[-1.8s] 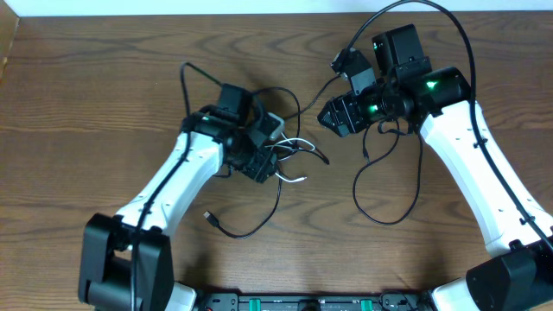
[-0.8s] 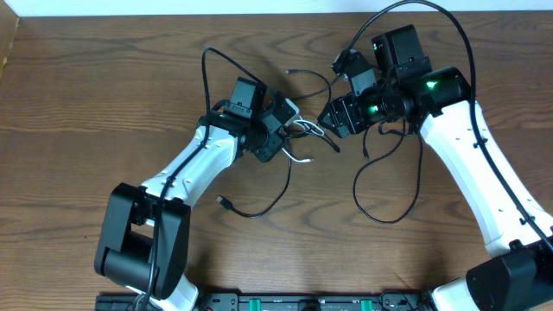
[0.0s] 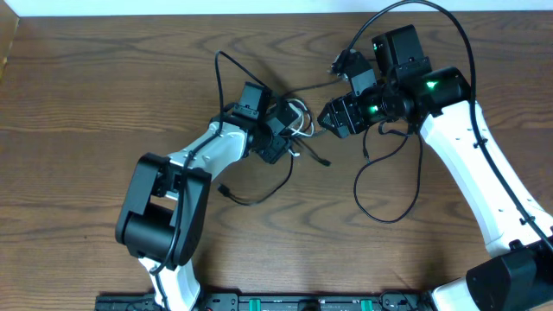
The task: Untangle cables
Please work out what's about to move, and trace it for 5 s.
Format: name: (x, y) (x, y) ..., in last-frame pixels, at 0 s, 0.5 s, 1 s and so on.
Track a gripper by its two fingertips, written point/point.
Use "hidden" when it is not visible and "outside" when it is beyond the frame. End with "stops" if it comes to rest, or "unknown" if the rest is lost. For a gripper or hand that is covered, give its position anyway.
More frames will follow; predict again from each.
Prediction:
white cable: (297, 123) (297, 123) (296, 123) (295, 123) (291, 129) (301, 131) (308, 129) (309, 129) (309, 130) (302, 111) (294, 114)
black USB cable: (280, 152) (283, 153) (284, 153) (284, 153) (288, 155) (305, 151) (311, 149) (313, 148) (314, 147) (304, 123) (296, 126)
long thin black cable: (373, 157) (373, 157) (373, 157) (373, 157) (373, 157) (375, 157) (376, 157) (376, 158) (376, 159) (360, 151) (355, 152)
robot's left gripper: (273, 134)/(287, 150) (282, 138)/(283, 139) (279, 112)/(281, 113) (277, 120)/(279, 121) (276, 121)/(279, 123) (276, 122)/(279, 123) (269, 117)/(282, 124) (283, 117)/(298, 127) (291, 123)/(292, 124) (278, 110)/(279, 111) (269, 113)/(270, 114)
robot's right gripper: (320, 120)/(345, 107) (319, 120)/(345, 106) (313, 111)/(337, 105) (309, 120)/(322, 121) (296, 125)/(296, 125) (311, 114)/(311, 114) (322, 118)/(322, 118) (319, 122)/(319, 122) (325, 118)/(325, 118) (379, 105)/(379, 105) (346, 103)/(354, 100)

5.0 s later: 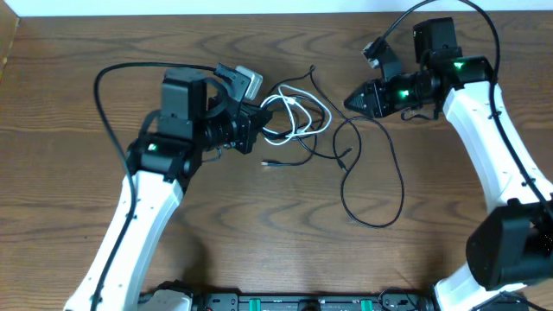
white cable: (294, 114) (285, 115) (282, 115) (287, 115) (297, 99) (309, 78) (307, 77) (296, 90) (282, 110) (277, 117) (282, 106)
black USB cable: (296, 126) (288, 125) (284, 124) (285, 122) (292, 105) (303, 83) (302, 81) (289, 90) (273, 102) (264, 109) (276, 118)
robot's left gripper: (269, 113)/(270, 114) (267, 117)/(268, 117) (269, 117)/(270, 118) (263, 117)/(264, 117) (265, 99)/(267, 99) (281, 73)/(283, 74) (281, 75)/(282, 75) (273, 81)/(274, 81) (242, 110)/(244, 109) (245, 115)/(246, 115) (255, 121)/(256, 120)
robot's right gripper: (346, 103)/(354, 100) (306, 113)/(318, 104) (279, 114)/(287, 111) (321, 88)/(321, 88) (390, 96)/(390, 96) (343, 98)/(357, 91) (329, 92)/(347, 90) (337, 98)/(337, 98) (392, 82)/(392, 82) (367, 99)/(382, 94) (316, 126)/(328, 104)

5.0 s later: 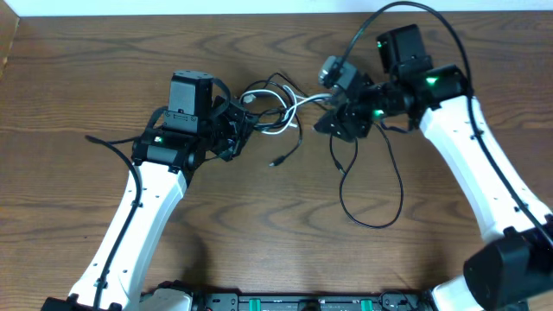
white cable: (282, 106) (283, 109) (283, 105) (296, 99) (317, 93) (312, 98) (306, 102) (307, 115) (308, 122) (314, 119) (325, 118)
black USB cable: (276, 118) (278, 122) (278, 122) (277, 124) (276, 125) (284, 112) (292, 100) (298, 107) (300, 116) (305, 113) (313, 110)
long thin black cable: (347, 150) (347, 150) (347, 150) (347, 151) (348, 152) (353, 154) (358, 155) (359, 158) stops
robot's left gripper: (255, 121)/(256, 120) (257, 125)/(258, 123) (257, 125)/(258, 123) (254, 130)/(255, 129) (251, 132)/(252, 130) (262, 77)/(263, 77) (272, 79)/(273, 79) (286, 98)/(288, 98) (287, 108)/(288, 108) (284, 107)/(289, 107) (271, 108)/(279, 108)
robot's right gripper: (316, 126)/(328, 104) (308, 103)/(322, 79) (302, 96)/(315, 72) (323, 53)/(323, 53) (421, 21)/(422, 21) (392, 67)/(397, 66) (322, 88)/(328, 76) (304, 88)/(313, 76) (295, 92)/(308, 78) (319, 88)/(319, 88) (345, 89)/(345, 89)

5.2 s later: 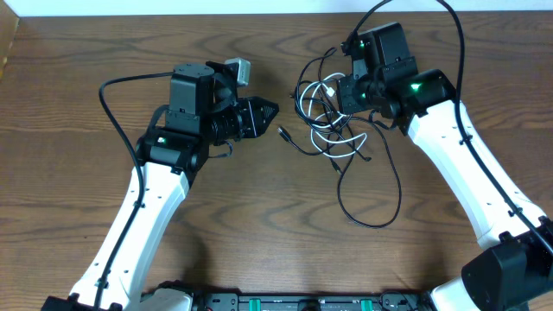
white cable: (328, 119) (329, 119) (329, 119) (330, 114) (367, 101) (350, 113) (338, 127) (328, 130) (323, 135) stops
black USB cable: (316, 109) (317, 109) (317, 109) (322, 108) (368, 91) (361, 100) (346, 124) (334, 128) (330, 129) stops
long thin black cable: (362, 161) (362, 161) (362, 160) (357, 152) (341, 129) (305, 121) (306, 136) (304, 147) (307, 150) stops
robot's left gripper: (269, 108)/(277, 108) (290, 95)/(301, 95) (298, 92)/(305, 92) (292, 87)/(294, 87) (270, 77)/(271, 77) (241, 84)/(242, 83) (231, 123)/(236, 122) (245, 113)/(261, 114) (283, 120)/(302, 124) (275, 123)/(296, 124) (279, 128)/(287, 128)
robot's right gripper: (344, 89)/(344, 89) (343, 92)/(343, 92) (343, 92)/(343, 92) (352, 97)/(352, 97) (416, 88)/(416, 88) (397, 88)/(397, 88) (362, 98)/(362, 98) (338, 100)/(338, 100) (334, 105)/(334, 105) stops

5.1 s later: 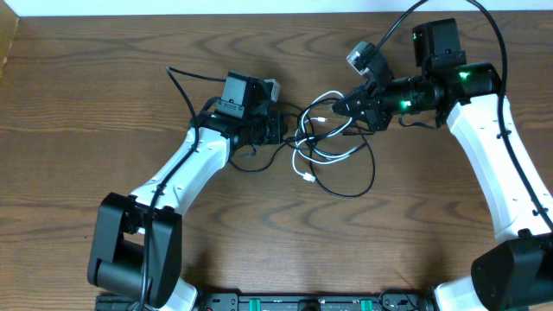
white cable: (321, 136) (315, 107) (360, 138) (322, 135) (310, 140) (311, 140) (311, 140) (316, 134) (319, 132) (322, 130) (325, 128)
black USB cable: (327, 128) (315, 101) (389, 105) (341, 117) (328, 128) (328, 128) (326, 128) (328, 121) (335, 124) (343, 131) (348, 134)
long thin black cable: (308, 151) (304, 132) (316, 144) (297, 149) (283, 152) (283, 152) (283, 152) (288, 153) (292, 155) (296, 157) (299, 159)
robot's left gripper: (285, 128)/(286, 128) (253, 80)/(254, 80) (213, 74)/(214, 74) (226, 89)/(227, 89) (229, 91)/(230, 91) (275, 105)/(277, 105) (268, 103)/(269, 102) (267, 105)/(269, 105) (281, 91)/(287, 89) (297, 98)/(317, 97) (304, 108)/(322, 106)
robot's right gripper: (336, 107)/(336, 107) (367, 99)/(367, 99) (411, 102)/(411, 102) (336, 108)/(336, 107) (319, 104)/(343, 97) (331, 104)/(344, 102) (312, 117)/(320, 116) (303, 110)/(303, 110) (319, 89)/(319, 89) stops

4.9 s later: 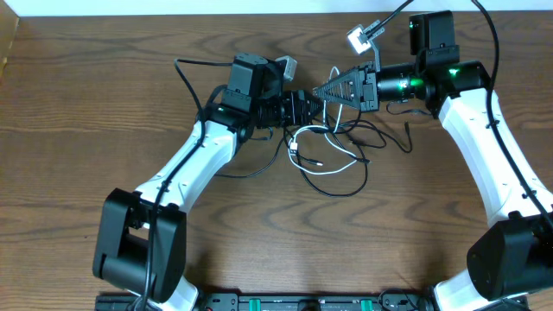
white cable: (325, 129) (327, 124) (335, 105) (306, 128) (312, 122) (313, 115) (318, 115) (327, 117) (325, 119) (310, 122) (312, 127)
black USB cable: (349, 136) (342, 125) (318, 107) (323, 104) (319, 100) (312, 96) (308, 98) (304, 101) (302, 103) (303, 108) (302, 114)
long thin black cable: (299, 159) (299, 160) (304, 154) (308, 151) (308, 149) (309, 147) (308, 149) (305, 152) (302, 154) (299, 156) (294, 158)
robot's left gripper: (304, 107)/(323, 106) (296, 114)/(312, 112) (295, 119)/(296, 118) (286, 121)/(287, 121) (295, 105)/(296, 105) (288, 104)/(289, 104) (287, 107)/(288, 107) (266, 122)/(268, 121) (264, 122)/(265, 121) (284, 128)/(285, 128) (296, 131)/(297, 131)
robot's right gripper: (320, 92)/(320, 92) (322, 81)/(322, 81) (371, 52)/(371, 52) (448, 31)/(448, 31) (405, 58)/(408, 57) (338, 96)/(354, 93) (329, 106)/(329, 106) (407, 68)/(407, 68) (384, 81)/(407, 77) (340, 103)/(356, 88) (338, 107)/(352, 89)

